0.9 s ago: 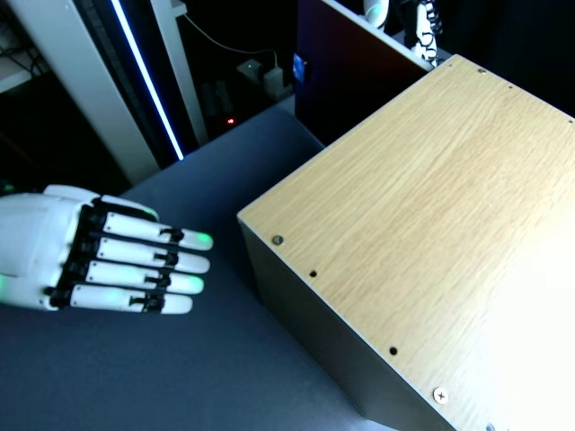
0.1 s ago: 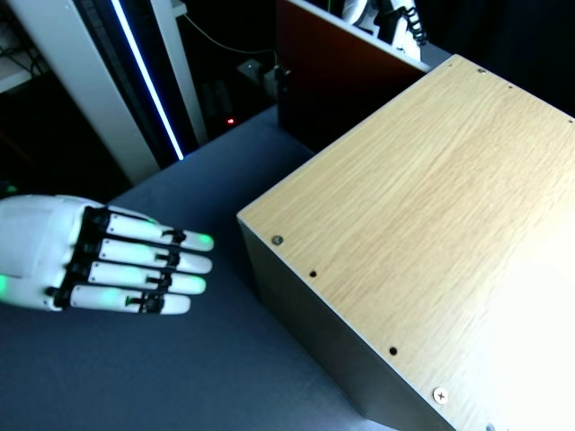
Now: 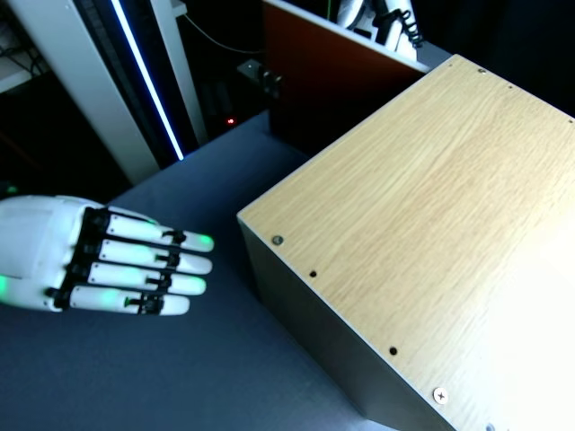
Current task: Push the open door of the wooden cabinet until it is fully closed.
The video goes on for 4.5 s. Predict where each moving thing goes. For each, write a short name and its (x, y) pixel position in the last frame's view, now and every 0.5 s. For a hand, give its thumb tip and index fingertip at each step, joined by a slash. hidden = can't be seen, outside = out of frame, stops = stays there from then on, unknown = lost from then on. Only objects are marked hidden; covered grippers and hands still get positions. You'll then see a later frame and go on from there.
reddish-brown cabinet door: (338, 99) (323, 111) (316, 121) (312, 139) (312, 159) (325, 182) hidden hidden hidden hidden
right robot hand: (342, 26)/(381, 74) (332, 42)/(367, 89) (317, 46)/(351, 96) (299, 61)/(331, 111) (287, 73)/(314, 125) (296, 99)/(323, 149) (297, 118)/(329, 166) (318, 85)/(351, 137) (339, 52)/(373, 108) (351, 32)/(386, 91)

